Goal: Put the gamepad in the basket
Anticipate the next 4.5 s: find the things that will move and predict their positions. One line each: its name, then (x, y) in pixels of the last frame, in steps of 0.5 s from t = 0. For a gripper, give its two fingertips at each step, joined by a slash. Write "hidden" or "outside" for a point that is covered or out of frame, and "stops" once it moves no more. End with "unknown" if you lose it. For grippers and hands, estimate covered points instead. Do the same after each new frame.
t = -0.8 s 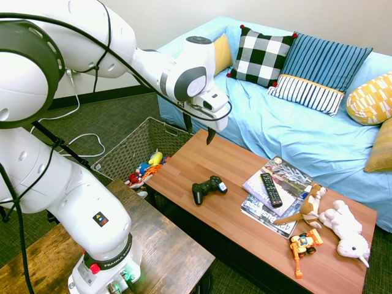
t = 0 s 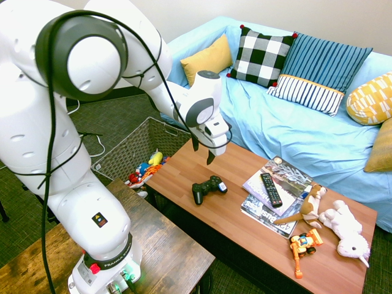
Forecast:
black gamepad: (209, 188) (209, 188) (209, 188) (208, 185) (204, 168) (200, 151) (182, 131) (154, 126) (144, 138) hidden
gripper: (208, 163)/(197, 150) (209, 178)/(199, 166) (212, 188)/(203, 176) (212, 192)/(204, 180) (209, 191)/(203, 181) (208, 172)/(201, 165) (185, 120)/(176, 116) (154, 126)/(145, 124) (149, 141)/(141, 140) (153, 141)/(142, 139)

